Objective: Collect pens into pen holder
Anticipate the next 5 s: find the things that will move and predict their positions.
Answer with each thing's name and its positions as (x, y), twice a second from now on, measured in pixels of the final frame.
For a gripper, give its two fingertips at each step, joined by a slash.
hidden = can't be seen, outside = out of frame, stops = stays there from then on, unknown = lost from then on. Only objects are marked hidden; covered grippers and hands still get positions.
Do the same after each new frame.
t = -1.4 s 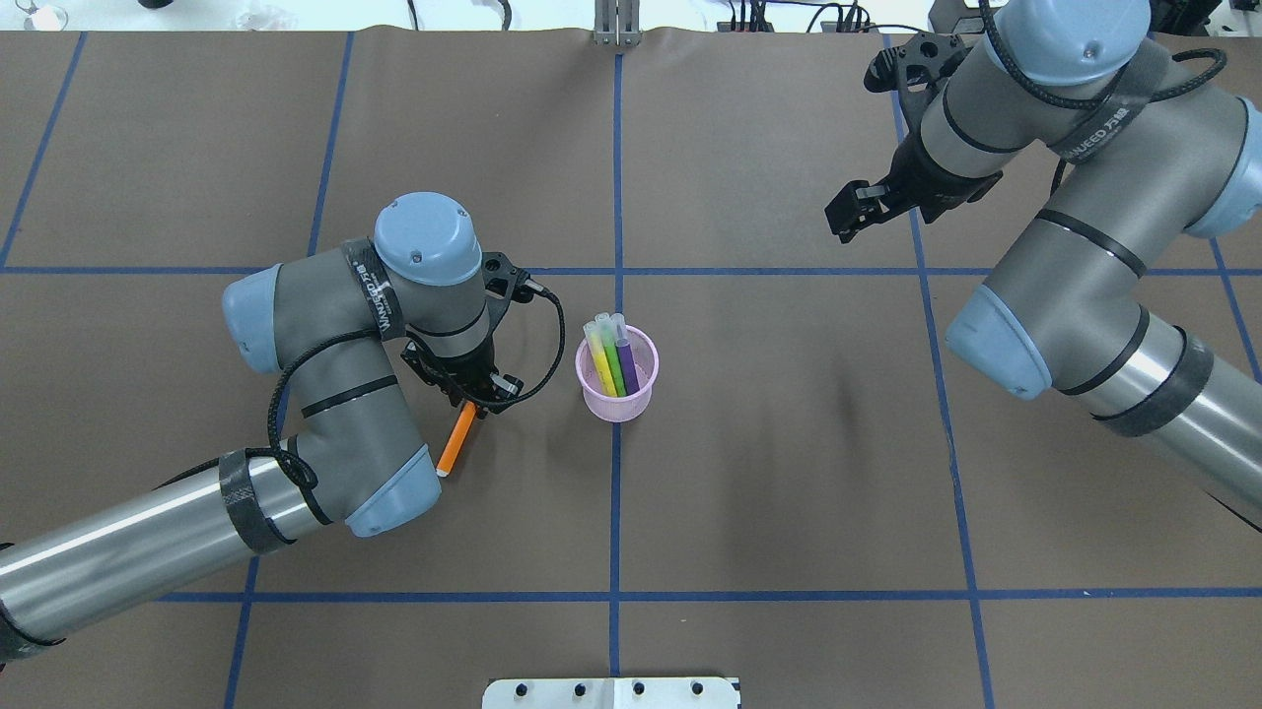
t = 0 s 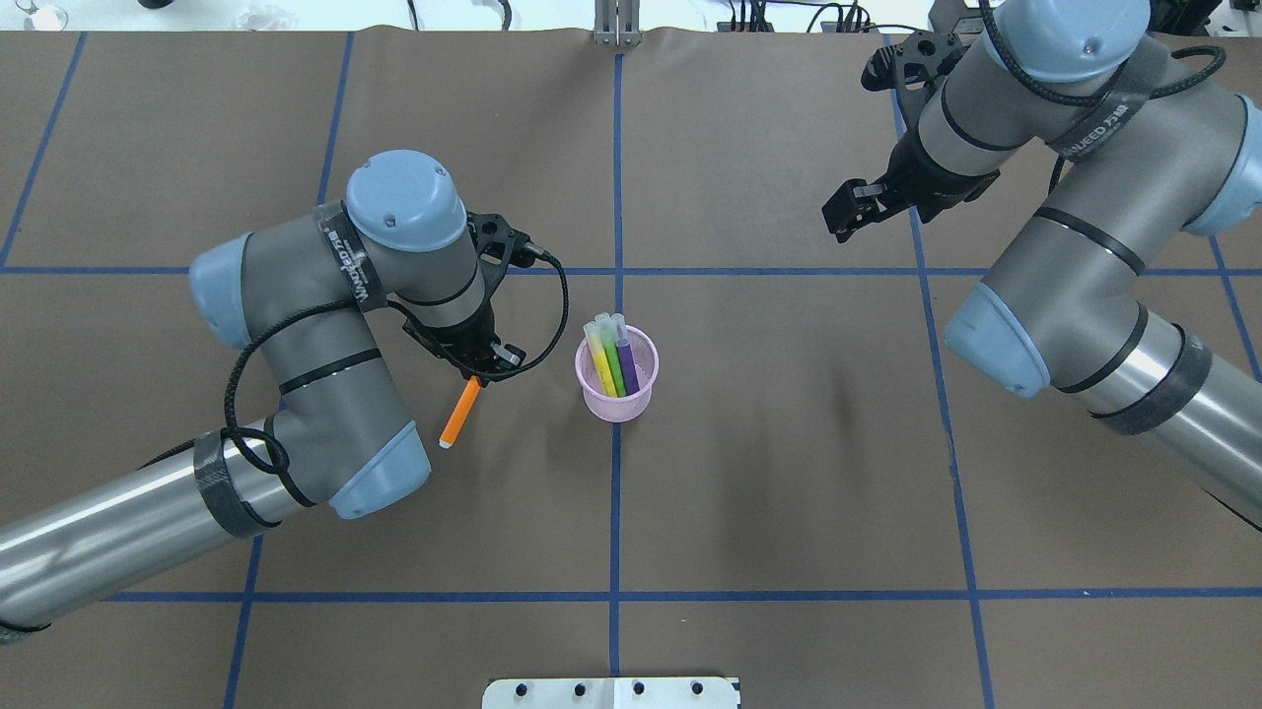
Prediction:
orange highlighter pen: (469, 392) (486, 323) (542, 281) (576, 236) (612, 280) (615, 295) (631, 349) (639, 372) stops
robot's left gripper: (474, 372)/(486, 377) (487, 299)/(500, 304) (544, 255)/(556, 259) (574, 216)/(585, 220) (610, 259)/(621, 264) (611, 273)/(621, 278) (610, 286)/(631, 296) (590, 286)/(639, 311) (434, 255)/(488, 275) (218, 235)/(274, 258) (16, 231)/(77, 267)
robot's right gripper: (841, 236)/(917, 218) (843, 232)/(920, 214) (845, 230)/(922, 212) (845, 229)/(922, 212) (846, 230)/(923, 212) (847, 230)/(924, 212) (846, 230)/(923, 212) (858, 216)/(935, 197) (966, 177)/(1041, 155) (1149, 220)/(1225, 195) outside

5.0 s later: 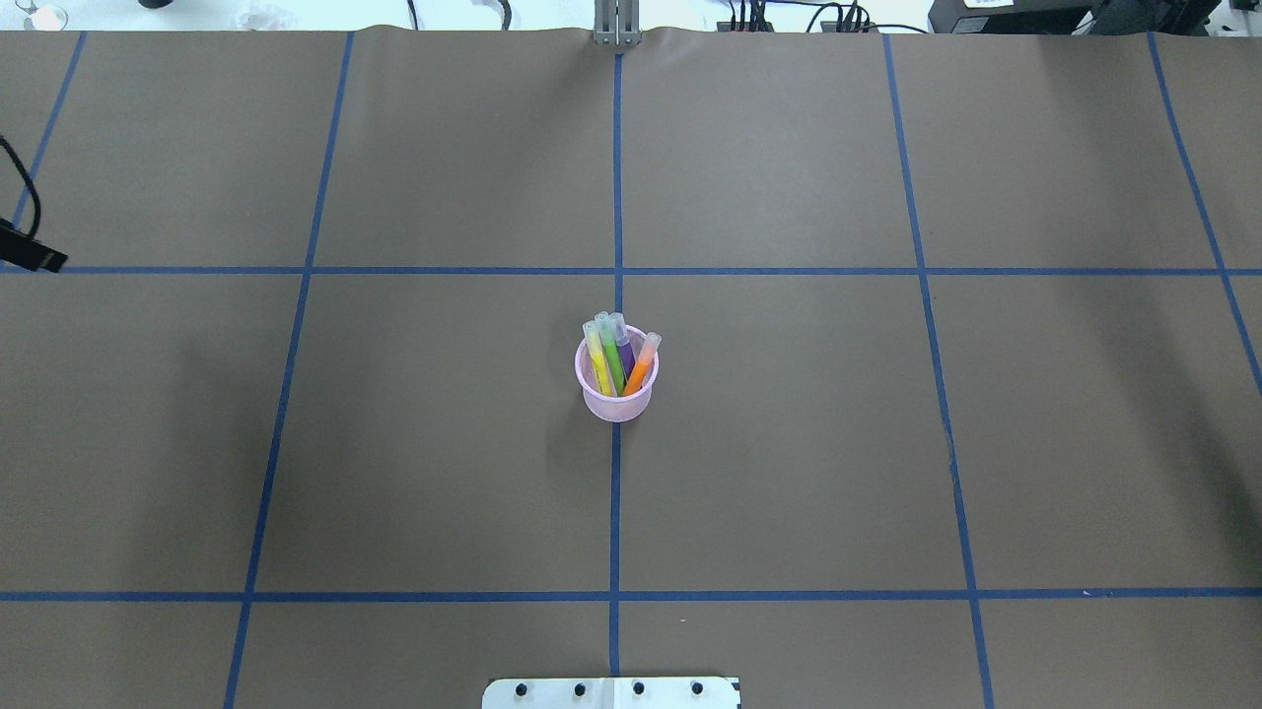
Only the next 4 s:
robot's left gripper: (0, 230)/(61, 266) outside outside outside outside stops

